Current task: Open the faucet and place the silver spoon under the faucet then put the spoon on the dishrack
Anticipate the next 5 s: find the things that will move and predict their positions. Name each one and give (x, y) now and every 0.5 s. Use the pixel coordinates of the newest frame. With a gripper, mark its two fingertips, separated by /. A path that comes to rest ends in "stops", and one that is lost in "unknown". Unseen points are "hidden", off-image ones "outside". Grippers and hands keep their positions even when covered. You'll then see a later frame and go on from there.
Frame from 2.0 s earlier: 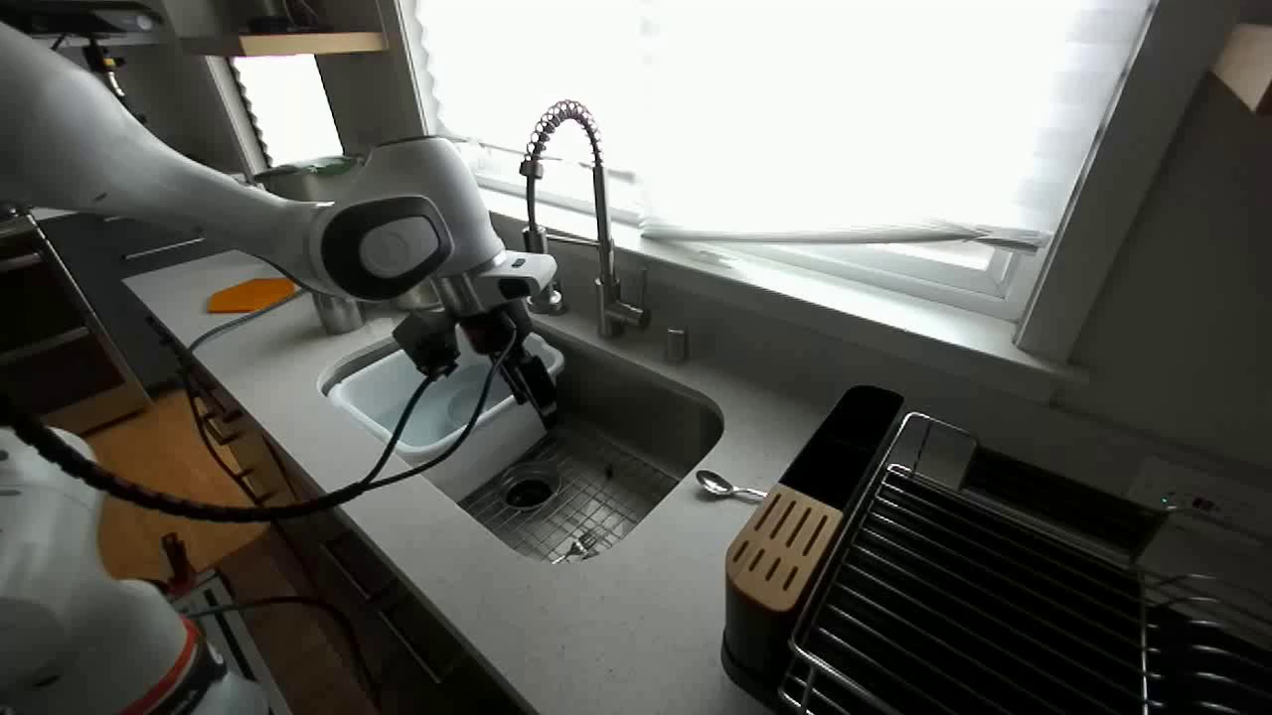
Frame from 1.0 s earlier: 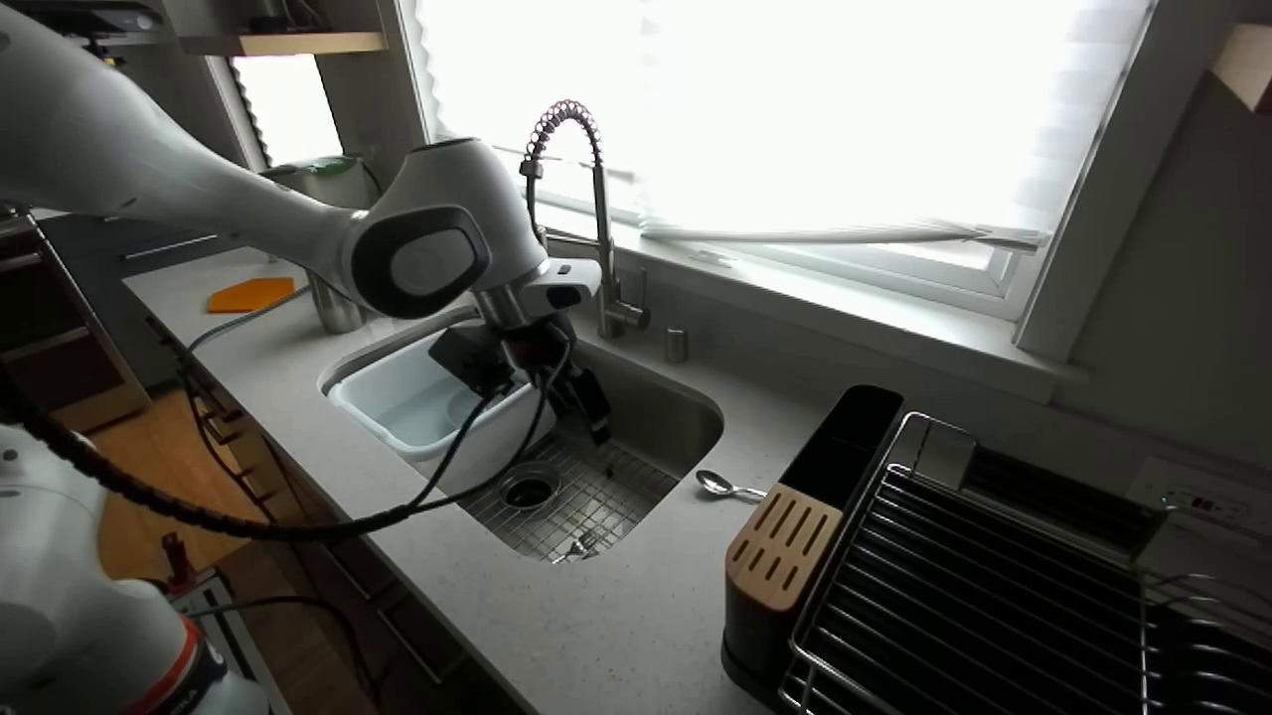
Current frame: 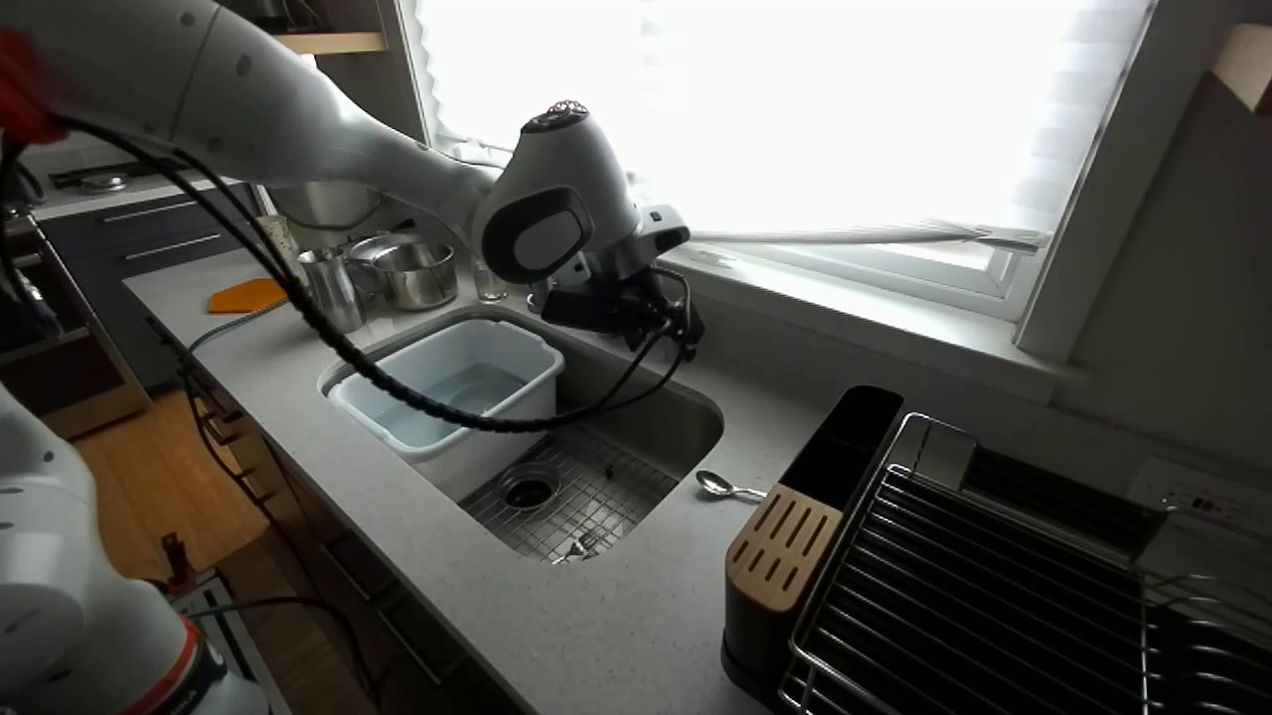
gripper: (689, 358)/(638, 349) (690, 319)/(639, 315) (688, 307)/(636, 304) (690, 304)/(639, 301) (697, 292)/(645, 287) (688, 284)/(638, 267) (674, 301)/(630, 274) (675, 303)/(637, 273) (673, 301)/(637, 270) stops

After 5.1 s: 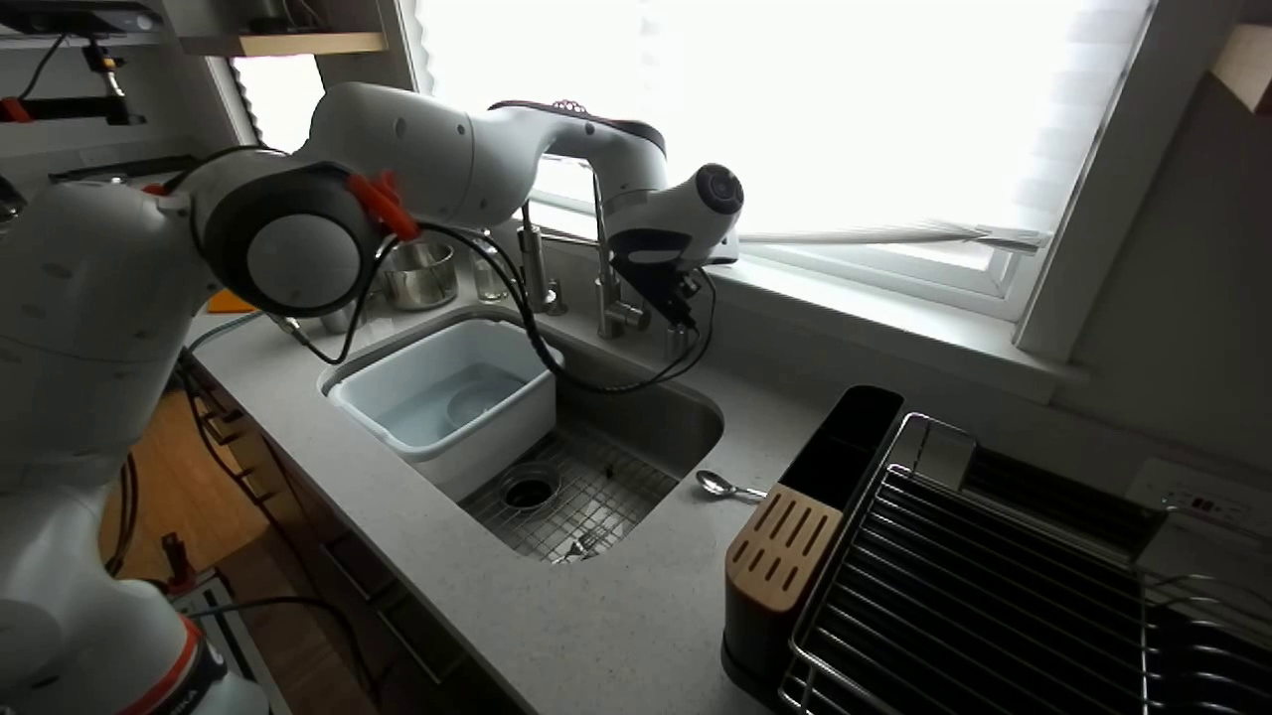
gripper: (664, 296)/(642, 275) (663, 294)/(642, 275) (663, 297)/(642, 277) (673, 303)/(638, 273) (665, 291)/(628, 261) (683, 339)/(642, 308) (703, 417)/(665, 380) (710, 432)/(673, 395) (717, 451)/(686, 407) (734, 493)/(715, 441) (740, 505)/(726, 454)

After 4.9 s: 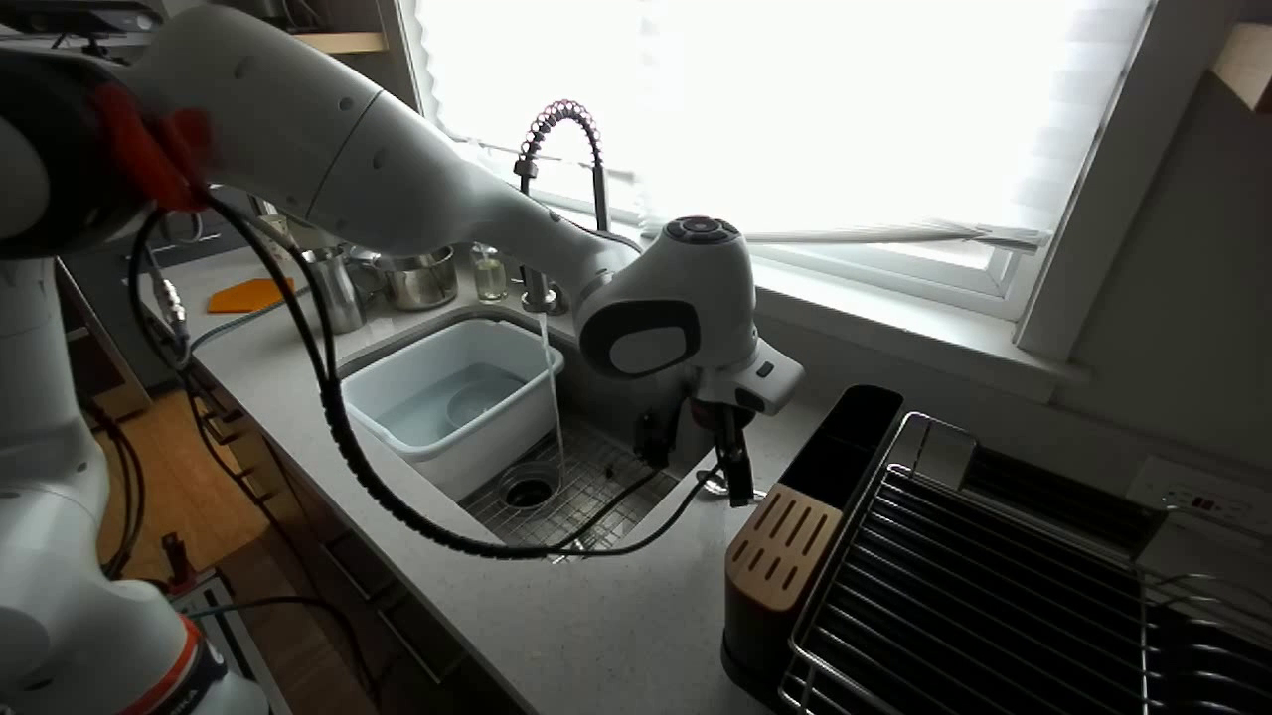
silver spoon: (739, 491) (739, 491) (739, 491) (739, 489) (724, 466) (695, 425) (679, 406) (657, 388) (630, 376) (612, 369) (598, 359)
gripper: (738, 504)/(724, 453) (747, 505)/(736, 462) (748, 500)/(743, 481) (749, 501)/(745, 485) (744, 489)/(742, 484) (701, 428)/(700, 424) (676, 412)/(676, 408) (654, 390)/(653, 387) (624, 381)/(623, 377) (599, 376)/(598, 372) (589, 362)/(588, 359)

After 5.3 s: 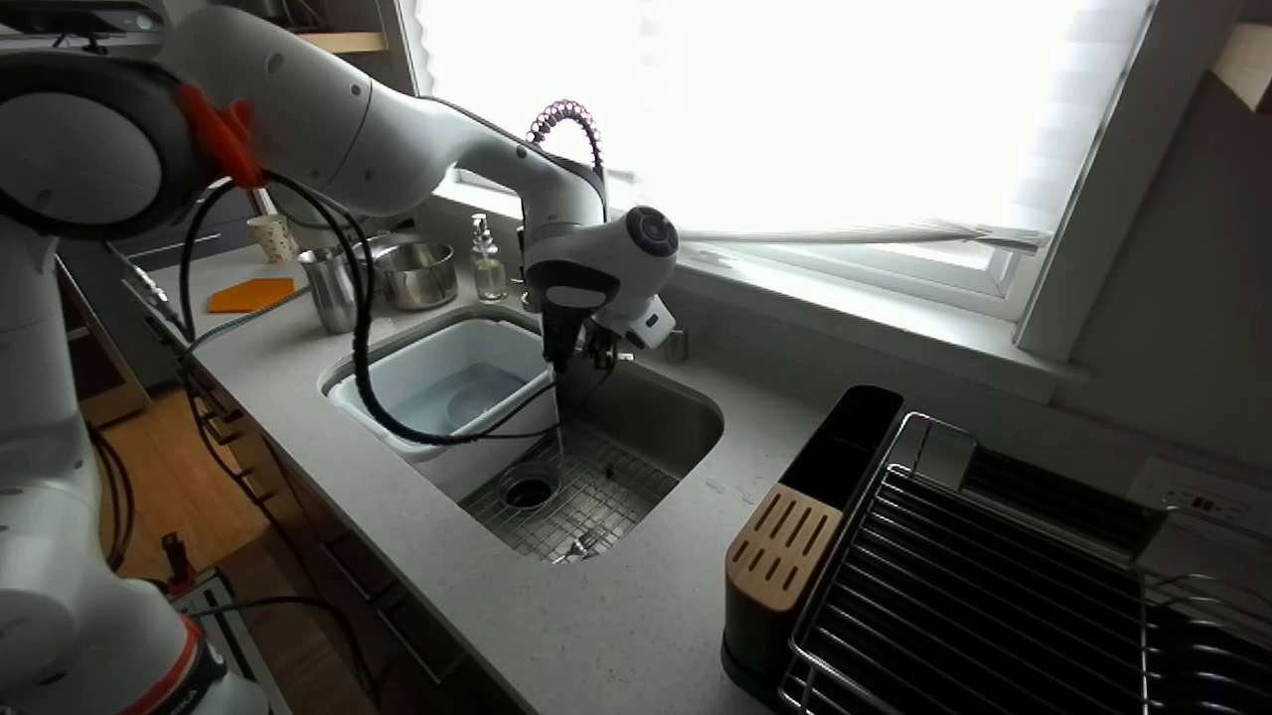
silver spoon: (590, 353) (584, 353) (590, 361) (602, 372) (617, 377) (640, 372) (679, 361) (727, 349) (757, 342) (801, 334) (852, 330)
gripper: (587, 358)/(586, 354) (580, 357)/(580, 353) (579, 360)/(579, 356) (596, 374)/(596, 370) (614, 384)/(614, 380) (634, 379)/(634, 375) (673, 369)/(674, 366) (721, 355)/(722, 352) (756, 352)/(757, 349) (771, 347)/(771, 344) (854, 338)/(854, 334)

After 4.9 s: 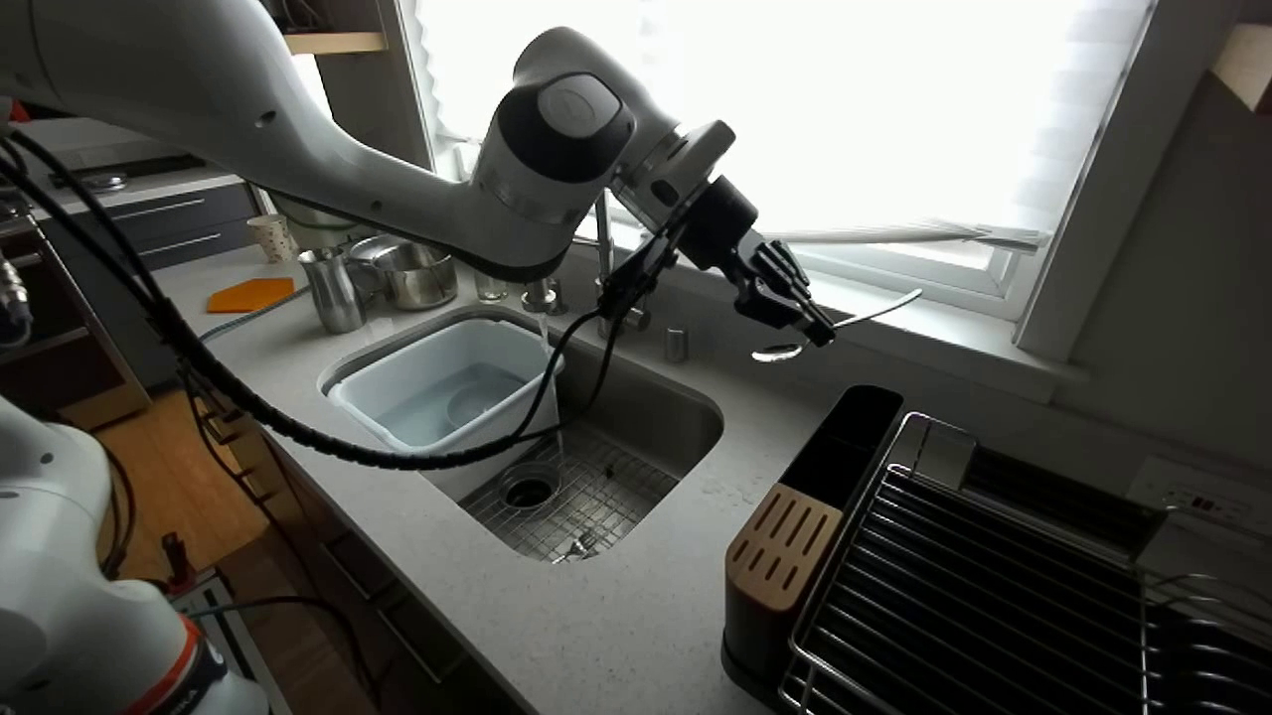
silver spoon: (833, 328) (900, 337) (920, 353) (922, 357) (908, 371) (897, 386) (878, 417) (874, 429) stops
gripper: (830, 339)/(831, 335) (897, 352)/(898, 348) (920, 365)/(920, 361) (923, 367)/(923, 363) (908, 380)/(909, 377) (900, 395)/(900, 392) (896, 399)/(896, 382) (898, 361)/(900, 325) (882, 336)/(891, 295) (825, 357)/(836, 319) (785, 361)/(795, 330)

